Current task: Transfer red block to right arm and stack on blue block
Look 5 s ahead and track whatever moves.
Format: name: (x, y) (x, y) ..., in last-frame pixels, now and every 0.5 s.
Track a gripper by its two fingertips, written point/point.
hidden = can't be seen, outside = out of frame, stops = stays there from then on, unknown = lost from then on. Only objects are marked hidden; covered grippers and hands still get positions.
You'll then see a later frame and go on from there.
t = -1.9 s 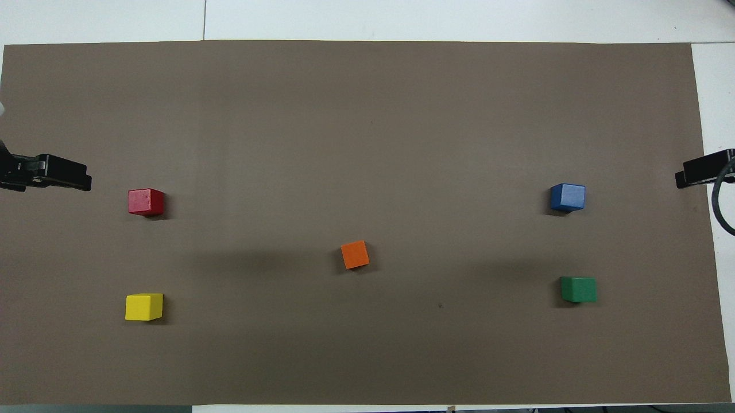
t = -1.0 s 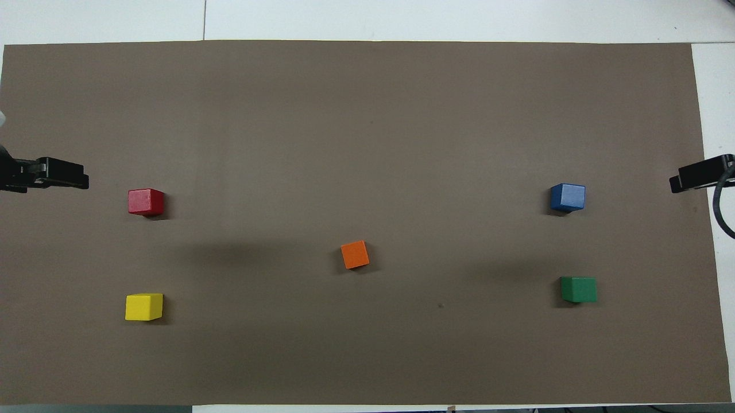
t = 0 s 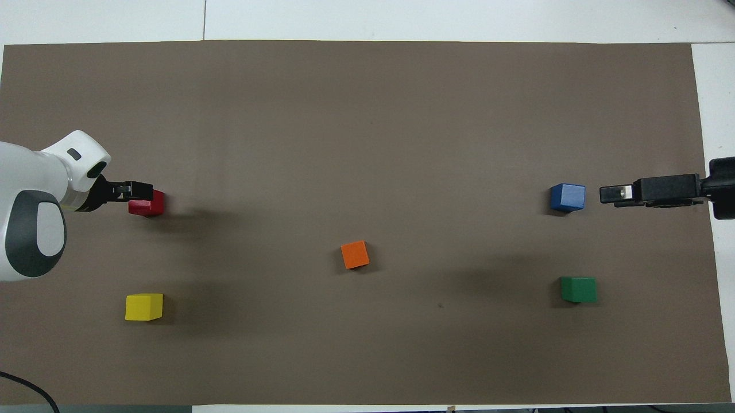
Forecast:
red block: (146, 202) (146, 202) (148, 202) (130, 175) (129, 167) (152, 169) (199, 162) (216, 161) (246, 186) (260, 196) (262, 194)
robot's left gripper: (147, 193)/(103, 196) (157, 200)/(117, 203) (153, 202)/(130, 204) (134, 175)/(110, 180) (137, 155)/(116, 175) (148, 149)/(135, 182) (194, 141)/(190, 176) (205, 136)/(201, 175) (246, 168)/(237, 209) (258, 172)/(248, 213) (259, 169)/(250, 210)
robot's right gripper: (611, 200)/(599, 195) (566, 217)/(579, 215) (528, 231)/(566, 230) (502, 248)/(555, 246) (459, 239)/(514, 234) (418, 221)/(470, 215) (367, 215)/(407, 211) (336, 197)/(371, 191) (295, 179)/(321, 170) (260, 189)/(288, 179) (255, 182)/(276, 167)

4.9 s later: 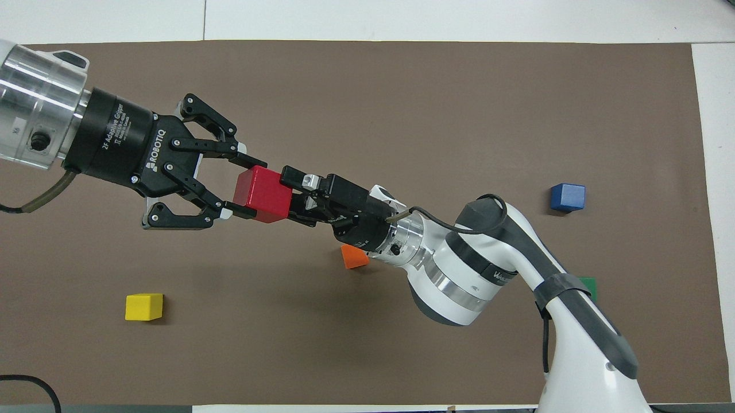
red block: (263, 194) (262, 194) (267, 196) (280, 188) (330, 169) (393, 168) (465, 186) (555, 204) (590, 202) (603, 198) (587, 193)
robot's left gripper: (260, 170)/(251, 211) (256, 169)/(248, 210) (263, 159)/(252, 218) (260, 146)/(246, 220) (228, 142)/(212, 210) (159, 147)/(118, 196) (119, 163)/(66, 185) (105, 172)/(47, 182) (79, 167)/(14, 176) (78, 157)/(15, 166) (78, 156)/(15, 165)
robot's right gripper: (256, 188)/(281, 173) (251, 177)/(266, 164) (244, 182)/(259, 169) (247, 179)/(262, 167) (314, 141)/(328, 122) (375, 159)/(375, 141) (451, 175)/(436, 161) (550, 192)/(522, 190) (622, 185)/(587, 186) (611, 186)/(581, 184) (595, 183)/(569, 180)

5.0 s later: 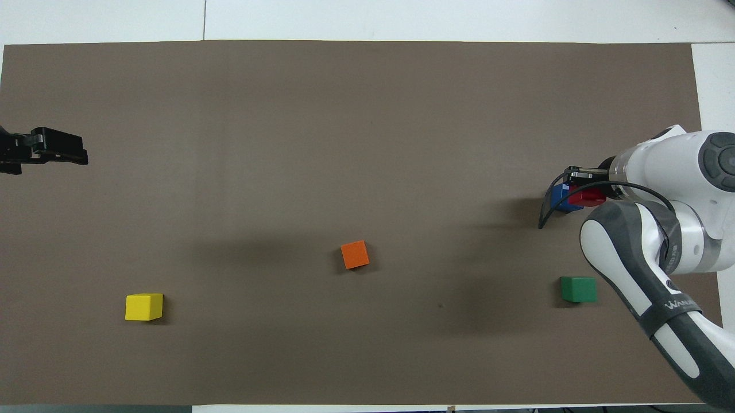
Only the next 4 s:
robot's left gripper: (79, 156)/(15, 165) (87, 164)/(24, 173) (89, 172)/(26, 181) (90, 181)/(27, 184) stops
robot's right gripper: (595, 183)/(569, 180) (587, 182)/(563, 177) (587, 182)/(563, 177) (598, 184)/(556, 175) (654, 160)/(604, 157) (720, 182)/(658, 180) outside/(680, 198) outside/(681, 194) outside/(684, 190)

